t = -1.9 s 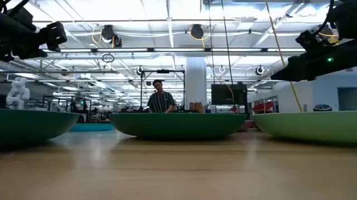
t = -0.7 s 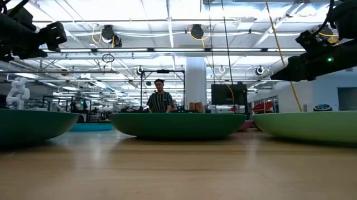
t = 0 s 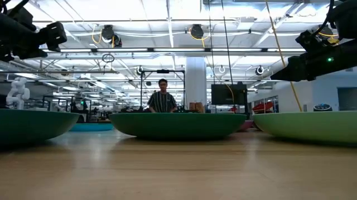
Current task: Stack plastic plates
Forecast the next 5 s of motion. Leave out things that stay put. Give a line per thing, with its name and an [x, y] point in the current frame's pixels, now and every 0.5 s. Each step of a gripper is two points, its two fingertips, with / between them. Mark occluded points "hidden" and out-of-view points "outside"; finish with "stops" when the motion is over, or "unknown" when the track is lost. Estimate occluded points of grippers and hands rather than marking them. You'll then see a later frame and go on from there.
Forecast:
robot's left gripper: [46, 54]/[59, 50] [46, 54]/[59, 50] [46, 54]/[59, 50] [47, 54]/[60, 49] [89, 35]/[91, 25] [91, 38]/[95, 33] [94, 52]/[96, 44] [89, 66]/[89, 54] [91, 55]/[92, 43] [91, 56]/[90, 48] [91, 59]/[89, 53]
robot's right gripper: [273, 82]/[276, 81] [273, 82]/[276, 81] [273, 82]/[276, 81] [272, 81]/[275, 82] [262, 41]/[262, 46] [244, 29]/[244, 34] [226, 10]/[227, 17] [223, 41]/[225, 45] [221, 55]/[224, 59] [201, 50]/[204, 54] [193, 28]/[196, 35]

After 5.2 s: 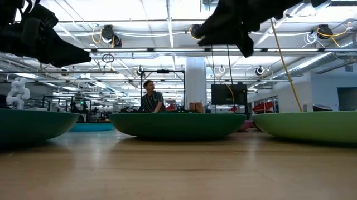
dark green plate: [177, 126] [177, 126] [177, 126] [179, 122] [181, 111] [168, 117] [187, 81] [245, 43] [287, 70] [306, 95] [311, 105]
robot's left gripper: [91, 59]/[89, 54] [90, 63]/[88, 59] [86, 76]/[84, 72] [86, 77]/[84, 72] stops
robot's right gripper: [196, 37]/[199, 45] [211, 68]/[217, 71] [213, 88]/[220, 90] [219, 115]/[228, 115] [222, 131]/[229, 130] [215, 115]/[215, 115] [220, 71]/[220, 71] [268, 52]/[268, 53] [309, 77]/[309, 77] [333, 88]/[334, 89] [329, 87]/[333, 90]

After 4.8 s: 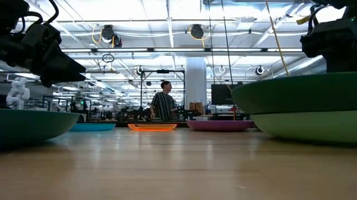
dark green plate: [307, 94] [317, 120] stops
robot's left gripper: [85, 78]/[85, 70] [85, 79]/[86, 69] [84, 79]/[85, 66] [83, 79]/[84, 65] [88, 55]/[89, 42] [85, 24]/[84, 11] stops
robot's right gripper: [334, 89]/[337, 91] [283, 64]/[286, 70] [221, 33]/[222, 39] [184, 49]/[187, 55] [146, 62]/[151, 67] [123, 66]/[131, 71] [104, 75]/[115, 83] [90, 92]/[102, 98] [92, 98]/[105, 104] [70, 73]/[83, 83] [46, 42]/[60, 55]

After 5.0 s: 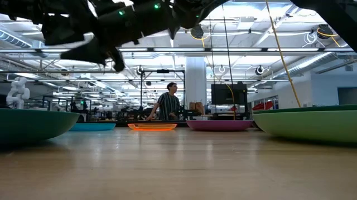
teal green plate: [28, 127] [28, 127] [29, 125] [31, 126] [36, 125] [63, 101] [155, 74] [211, 33] [273, 56] [287, 72] [300, 87]
robot's left gripper: [85, 24]/[85, 13] [85, 27]/[84, 16] [84, 29]/[84, 19] stops
robot's right gripper: [46, 42]/[60, 55] [55, 89]/[71, 95] [67, 108]/[84, 112] [66, 124]/[81, 126] [71, 122]/[72, 122] [97, 86]/[98, 86] [181, 47]/[181, 47] [226, 21]/[226, 21] [284, 63]/[284, 63] [312, 82]/[312, 82] [319, 87]/[319, 87]

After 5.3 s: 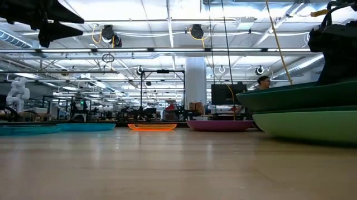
teal green plate: [308, 97] [312, 98] [313, 104] [313, 112] stops
robot's left gripper: [83, 33]/[85, 22] [81, 35]/[85, 24] [82, 33]/[85, 23] [83, 25]/[86, 15] [82, 31]/[85, 24] [81, 18]/[84, 8] stops
robot's right gripper: [319, 87]/[319, 87] [317, 84]/[319, 88] [288, 57]/[290, 65] [266, 65]/[270, 71] [249, 73]/[254, 76] [258, 83]/[264, 84] [247, 99]/[253, 99] [268, 107]/[274, 105] [270, 118]/[276, 116] [269, 124]/[275, 122] [272, 127]/[277, 126]

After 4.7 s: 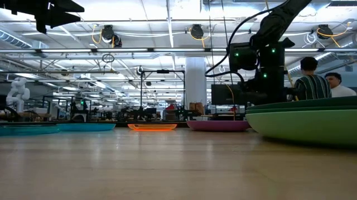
black plate: hidden hidden hidden hidden [310, 44] [319, 66] [316, 75] [315, 94] [316, 99] [319, 100] [322, 106]
robot's right gripper: [269, 127]/[276, 124] [274, 127]/[275, 126] [270, 102]/[271, 102] [252, 62]/[252, 62] [277, 21]/[278, 22] [296, 50]/[297, 50] [292, 63]/[293, 63] [284, 63]/[293, 66] [302, 82]/[307, 81] [351, 121]/[351, 120] [331, 100]/[331, 100]

